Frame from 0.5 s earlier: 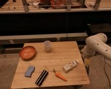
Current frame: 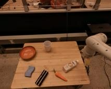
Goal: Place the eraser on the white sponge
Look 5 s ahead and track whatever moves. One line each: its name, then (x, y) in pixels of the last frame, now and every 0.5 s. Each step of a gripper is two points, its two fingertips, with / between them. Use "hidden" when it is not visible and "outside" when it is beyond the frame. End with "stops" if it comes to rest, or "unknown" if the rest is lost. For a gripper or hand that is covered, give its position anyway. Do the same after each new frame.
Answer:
robot's right gripper: (85, 64)/(82, 52) (85, 64)/(82, 52) (85, 64)/(82, 52) (83, 64)/(80, 51) (80, 64)/(77, 51) (79, 63)/(75, 51) (75, 63)/(70, 51) (72, 63)/(66, 51) (69, 63)/(62, 52) (66, 63)/(58, 53) (64, 63)/(55, 54)

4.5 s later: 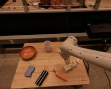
robot's right gripper: (66, 63)/(58, 53) (64, 63)/(55, 54) (60, 64)/(50, 55) (58, 65)/(47, 57) (56, 65)/(45, 58) (54, 66)/(43, 60) (53, 67)/(41, 61) (52, 68)/(40, 63) (51, 69)/(40, 64) (51, 70)/(39, 65) (50, 70)/(39, 66)

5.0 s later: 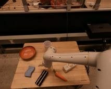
robot's right gripper: (50, 70)/(39, 66) (50, 71)/(39, 66) (49, 71)/(38, 67) (49, 72)/(38, 67) (49, 72)/(38, 67) (49, 72)/(38, 67) (49, 73)/(38, 67) (48, 73)/(38, 67) (48, 73)/(38, 67) (48, 74)/(38, 69) (48, 75)/(38, 69)

